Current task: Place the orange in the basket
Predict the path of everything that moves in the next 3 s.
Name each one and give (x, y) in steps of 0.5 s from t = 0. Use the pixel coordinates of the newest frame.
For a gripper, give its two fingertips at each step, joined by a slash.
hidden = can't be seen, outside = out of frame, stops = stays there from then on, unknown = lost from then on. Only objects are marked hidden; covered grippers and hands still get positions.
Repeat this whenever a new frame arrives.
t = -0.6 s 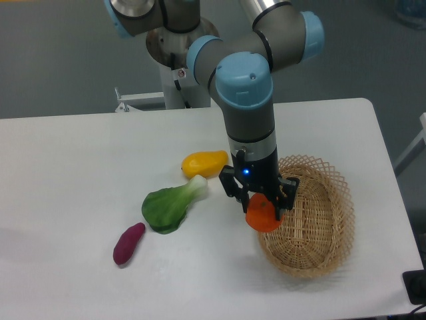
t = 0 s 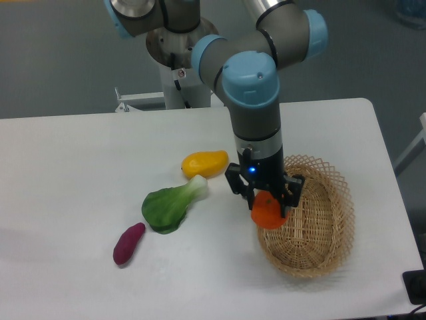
orange: (270, 210) (300, 199) (312, 208) (300, 212) (288, 210) stops
gripper: (279, 213)/(254, 208) (308, 198)/(285, 191) (331, 212)/(308, 207) (310, 213)/(288, 209) (300, 211)/(276, 208) (316, 214)/(278, 209) (332, 213)/(293, 204)

